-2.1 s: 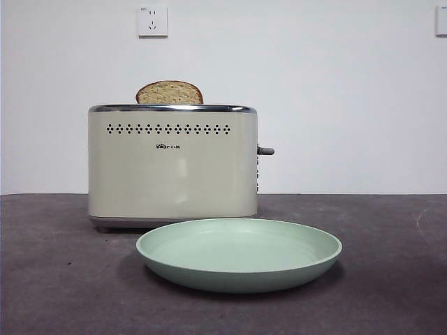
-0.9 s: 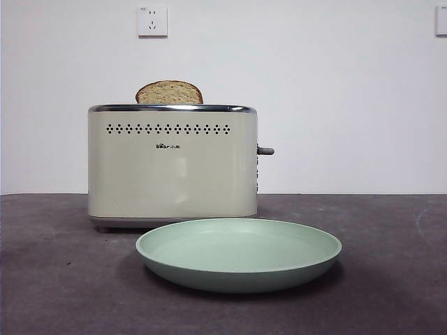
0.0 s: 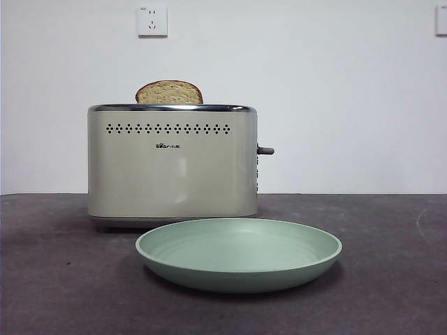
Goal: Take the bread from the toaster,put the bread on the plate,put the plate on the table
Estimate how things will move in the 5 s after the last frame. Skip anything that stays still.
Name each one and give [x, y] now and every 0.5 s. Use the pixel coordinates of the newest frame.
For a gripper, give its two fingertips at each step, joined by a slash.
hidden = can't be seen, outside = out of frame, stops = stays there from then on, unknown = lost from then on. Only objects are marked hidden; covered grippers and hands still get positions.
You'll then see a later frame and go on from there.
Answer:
slice of bread: [168, 126] [168, 126] [168, 126] [168, 126] [168, 126] [168, 126] [168, 113] [164, 50] [158, 0] hidden hidden
left gripper: outside outside [138, 10]/[154, 0] [143, 34]/[160, 27] [152, 72]/[170, 69] [155, 100]/[172, 101] [162, 94]/[166, 95] [158, 47]/[162, 49] outside outside outside
right gripper: outside outside outside outside outside outside outside outside [385, 39]/[413, 67] [365, 123]/[395, 146] [334, 190]/[365, 210]

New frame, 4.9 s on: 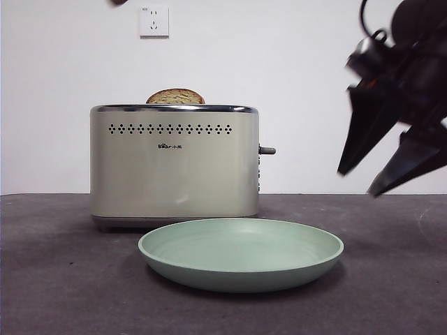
slice of bread: hidden hidden hidden hidden hidden [254, 55] [265, 102] [293, 138] [345, 190] [327, 235] [323, 245]
light green plate: [239, 255] [239, 255] [243, 257] [245, 193] [259, 124] [268, 106] [266, 121] [295, 145] [347, 194] [328, 240] [323, 251]
left gripper: outside outside outside outside outside [205, 34]/[223, 12] [194, 76]/[227, 58] [157, 0]/[191, 3] outside outside outside
right gripper: [340, 174]/[371, 195] [318, 230]/[350, 247] [319, 247]/[330, 252] [323, 192]/[328, 196] [340, 129]/[346, 134] [353, 109]/[359, 115] [354, 110]/[360, 116] [373, 128]/[379, 133] [417, 178]/[423, 182] [396, 232]/[402, 235] [375, 224]/[409, 235]

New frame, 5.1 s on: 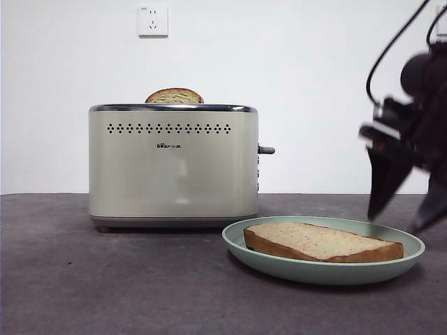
right gripper: [371, 219]/[412, 232] [388, 0]/[415, 3] outside outside outside outside outside outside outside outside outside

